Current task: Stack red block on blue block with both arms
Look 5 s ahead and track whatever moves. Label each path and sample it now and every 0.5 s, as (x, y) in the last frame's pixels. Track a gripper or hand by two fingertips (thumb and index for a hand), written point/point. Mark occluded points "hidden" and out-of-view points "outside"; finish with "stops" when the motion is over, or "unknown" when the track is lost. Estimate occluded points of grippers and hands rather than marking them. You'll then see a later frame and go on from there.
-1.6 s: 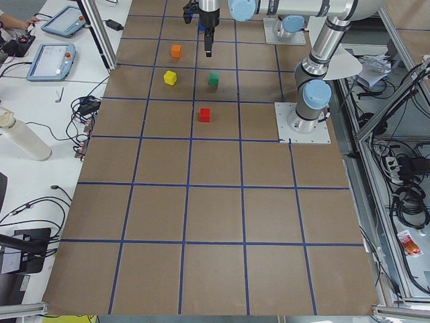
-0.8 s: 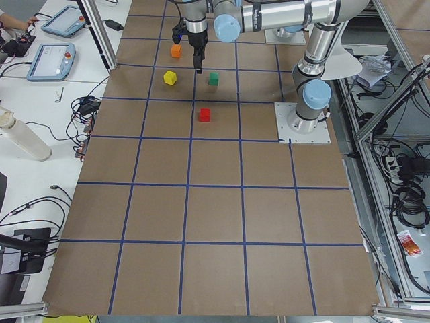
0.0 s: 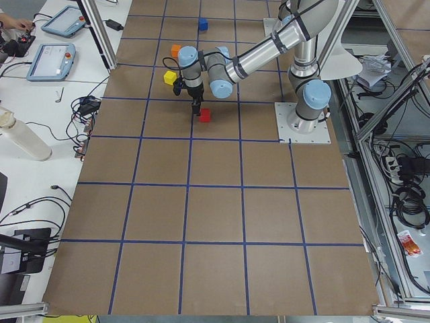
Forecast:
red block: (205, 115) (199, 105) (194, 95) (191, 75) (191, 59) (193, 62) (195, 64) stops
human hand: (26, 29)/(31, 28) (22, 31)/(27, 30) (19, 33)/(23, 32) (18, 36)/(22, 35) (20, 38)/(23, 38) stops
robot's left gripper: (199, 116)/(201, 102) (202, 123)/(204, 110) (196, 114)/(198, 106) (184, 76)/(186, 69) (190, 64)/(191, 57) (194, 69)/(195, 63) (187, 66)/(188, 54) (183, 55)/(187, 42) (194, 47)/(199, 33) (197, 54)/(201, 40) (199, 56)/(203, 43)
robot's right gripper: outside outside outside outside outside outside (208, 1)/outside (200, 9)/outside (197, 38)/(197, 29) (195, 56)/(195, 46) (196, 64)/(196, 54)

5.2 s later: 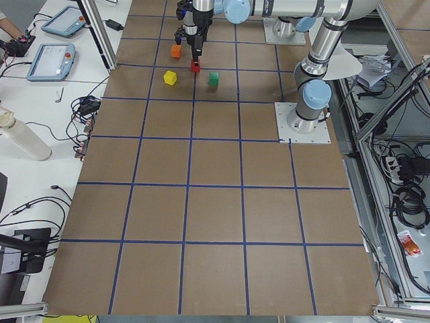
robot's right gripper: (197, 66)/(197, 57) (198, 69)/(198, 61) (195, 60)/(195, 54) (194, 28)/(195, 22) (199, 7)/(198, 2) (203, 6)/(200, 1) (205, 14)/(202, 10) (206, 17)/(203, 12) stops

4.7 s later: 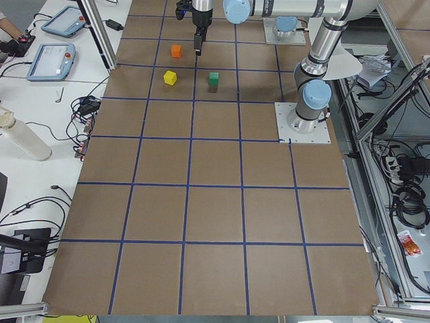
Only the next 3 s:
robot's right gripper: (207, 18)/(205, 13) (207, 18)/(204, 14) (206, 18)/(204, 13) (205, 15)/(202, 7) outside outside outside

